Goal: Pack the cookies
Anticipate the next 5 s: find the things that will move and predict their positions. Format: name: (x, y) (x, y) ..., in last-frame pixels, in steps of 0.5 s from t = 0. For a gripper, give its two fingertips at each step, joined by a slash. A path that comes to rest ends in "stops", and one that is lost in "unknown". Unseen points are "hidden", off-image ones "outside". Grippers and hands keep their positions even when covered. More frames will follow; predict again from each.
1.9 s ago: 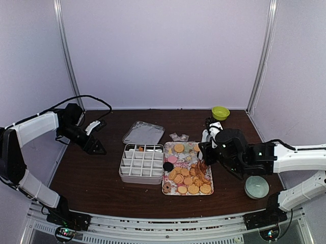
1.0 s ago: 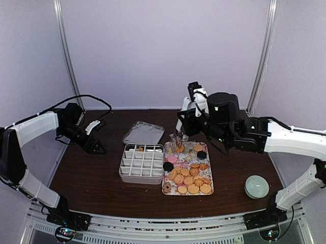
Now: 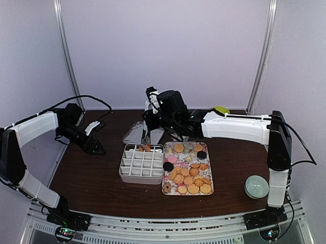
white-handled metal tongs: (147, 126) (147, 126) (147, 126) (146, 127) (149, 126) (165, 126) (194, 137) (210, 154) (209, 158) (208, 153) (194, 127)
leaf-shaped orange cookie: (206, 181) (206, 181) (206, 181) (206, 181) (206, 181) (206, 181) (206, 181) (206, 181) (206, 181) (207, 175) (188, 150)
robot's right gripper: (144, 115)/(150, 113) (145, 115)/(151, 113) (148, 106)/(153, 104) (142, 117)/(149, 115) (147, 117)/(153, 115) (153, 115)/(159, 113) (194, 130)/(202, 128) (208, 149)/(216, 146) (205, 149)/(211, 147) (207, 144)/(212, 142) (191, 114)/(196, 113)

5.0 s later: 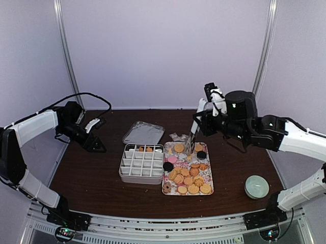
white-handled metal tongs: (196, 128) (167, 125) (161, 122) (161, 122) (174, 127) (191, 157) (202, 158) (202, 159) (205, 160) (195, 157) (165, 146)
leaf-shaped orange cookie: (189, 150) (163, 148) (159, 147) stops
flower-shaped orange cookie: (199, 182) (199, 182) (199, 182) (199, 182) (199, 182) (199, 182) (199, 182) (200, 182) (200, 182) (190, 178) (162, 168)
robot's right gripper: (194, 116)/(199, 115) (157, 111)/(162, 110) (159, 111)/(164, 110) (159, 111)/(165, 110) (170, 116)/(176, 114) (186, 147)/(193, 143) (198, 150)/(206, 147) (199, 151)/(206, 148) (205, 153)/(213, 150) (204, 154)/(210, 152) (194, 130)/(202, 128)

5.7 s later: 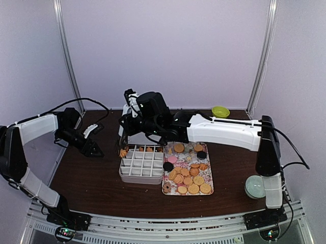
white-handled metal tongs: (123, 131) (125, 131) (127, 131) (134, 134) (169, 141) (192, 150) (196, 158) (196, 159) (198, 151) (189, 139) (166, 134)
flower-shaped orange cookie: (123, 153) (125, 152) (128, 153) (129, 156) stops
round golden cookie: (188, 181) (188, 181) (188, 181) (188, 181) (188, 181) (188, 181) (188, 181) (189, 179) (189, 171) (181, 159) (161, 154)
robot's left gripper: (99, 152)/(103, 156) (98, 152)/(103, 156) (98, 152)/(103, 156) (98, 152)/(103, 156) (98, 152)/(103, 157) (98, 152)/(103, 156) (100, 151)/(104, 155) (111, 152)/(116, 157) (119, 157)/(123, 163) (121, 161)/(123, 167) (113, 151)/(116, 155)
robot's right gripper: (121, 120)/(128, 118) (124, 121)/(130, 119) (124, 121)/(131, 119) (125, 123)/(132, 121) (158, 120)/(166, 118) (195, 145)/(203, 143) (192, 150)/(200, 148) (195, 151)/(200, 150) (197, 142)/(203, 141) (192, 131)/(197, 129) (159, 121)/(165, 120)

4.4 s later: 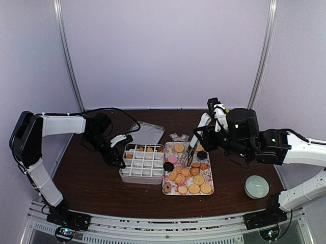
white-handled metal tongs: (195, 140) (171, 134) (153, 133) (154, 135) (151, 136) (148, 137) (162, 140) (198, 148) (213, 150) (210, 146) (207, 144)
tin with white dividers: (142, 164) (143, 164) (143, 164) (151, 165) stops
floral tray of cookies: (187, 168) (188, 168) (188, 168) (196, 169) stops
small orange cookie: (149, 149) (150, 149) (150, 149) (157, 150) stops
leaf-shaped orange cookie: (159, 149) (160, 149) (160, 149) (168, 150) stops
flower-shaped orange cookie: (129, 156) (130, 157) (130, 157) (137, 157) stops
round golden cookie: (186, 161) (165, 154) (150, 154) (152, 154) (150, 155) (149, 156) stops
round orange cookie: (195, 166) (196, 165) (196, 165) (204, 165) stops
robot's left gripper: (122, 161)/(125, 167) (115, 153)/(117, 157) (120, 155)/(124, 158) (127, 163)/(130, 167) (118, 157)/(122, 161) (110, 155)/(115, 162) (104, 154)/(109, 161) (92, 147)/(100, 156) stops
robot's right gripper: (194, 131)/(200, 130) (168, 123)/(174, 122) (150, 122)/(156, 121) (152, 126)/(157, 124) (146, 126)/(151, 124) (143, 128)/(149, 125) (146, 125)/(153, 122) (197, 129)/(204, 127) (212, 142)/(219, 141) (208, 137)/(216, 136) (202, 135)/(209, 134)

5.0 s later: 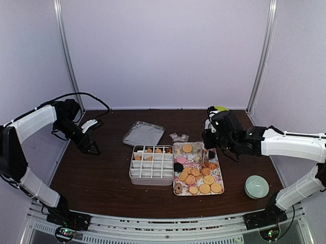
white-handled metal tongs: (206, 144) (206, 143) (207, 140) (206, 138) (205, 136) (204, 134) (203, 132) (190, 126) (167, 127) (158, 136) (158, 138)
round orange cookie: (205, 165) (203, 164) (198, 165) (197, 163) (196, 161) (195, 158) (195, 155) (183, 148) (166, 149) (159, 157) (158, 158)
robot's left gripper: (92, 146)/(99, 154) (92, 148)/(99, 155) (92, 149)/(98, 156) (92, 149)/(98, 156) (93, 149)/(98, 156) (93, 149)/(99, 156) (92, 149)/(98, 156) (92, 150)/(98, 157) (90, 152)/(96, 160) stops
robot's right gripper: (203, 135)/(209, 134) (203, 134)/(209, 133) (205, 129)/(211, 129) (200, 131)/(209, 130) (197, 134)/(205, 132) (200, 136)/(205, 136) (202, 129)/(207, 128) (197, 116)/(202, 115) (158, 116)/(163, 114) (154, 130)/(159, 127) (152, 131)/(159, 128)

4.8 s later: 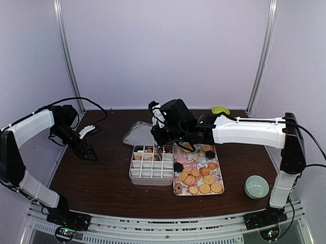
robot's right gripper: (153, 131)/(158, 129) (160, 119)/(166, 117) (173, 119)/(180, 117) (164, 132)/(171, 129) (160, 132)/(165, 130) (157, 130)/(157, 130) (161, 122)/(161, 122) (165, 113)/(165, 113) (159, 129)/(165, 125) (151, 133)/(155, 130) (156, 133)/(160, 129)

